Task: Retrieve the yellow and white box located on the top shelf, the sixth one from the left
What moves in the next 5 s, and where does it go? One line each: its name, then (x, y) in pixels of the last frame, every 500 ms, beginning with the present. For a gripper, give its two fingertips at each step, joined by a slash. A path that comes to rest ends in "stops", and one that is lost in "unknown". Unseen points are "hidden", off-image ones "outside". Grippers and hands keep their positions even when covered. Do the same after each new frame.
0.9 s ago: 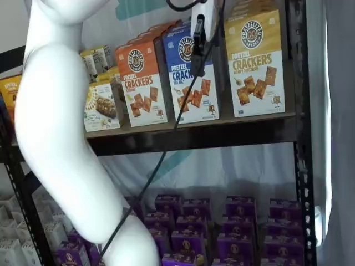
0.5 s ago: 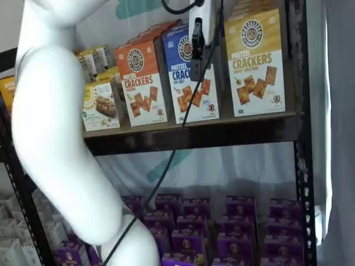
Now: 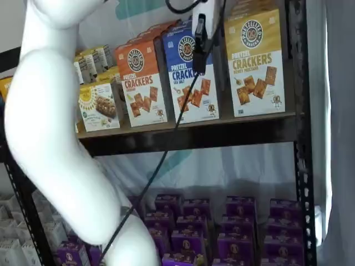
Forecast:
robot gripper: (199, 72)/(202, 73) (205, 47)/(208, 48) (219, 38)/(220, 40) (227, 36)/(229, 38) (234, 35)/(235, 37) (238, 34)/(239, 36) (240, 36)/(241, 37) (242, 36)/(243, 38) (243, 36)/(244, 38) (242, 38)/(244, 40) (241, 39)/(243, 40)

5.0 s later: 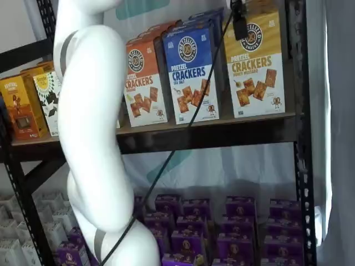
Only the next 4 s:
yellow and white pretzel crackers box: (255, 65) (255, 65) (255, 66) (255, 66) (254, 65) (254, 64) (249, 69) (235, 82) (222, 95)
robot gripper: (241, 39)/(243, 40) (241, 38)/(243, 40) (243, 38)/(244, 40) (244, 38)/(245, 40) (244, 38)/(245, 39) (243, 37)/(244, 39) (236, 41)/(238, 42) (222, 52)/(224, 53) (208, 63)/(211, 63)

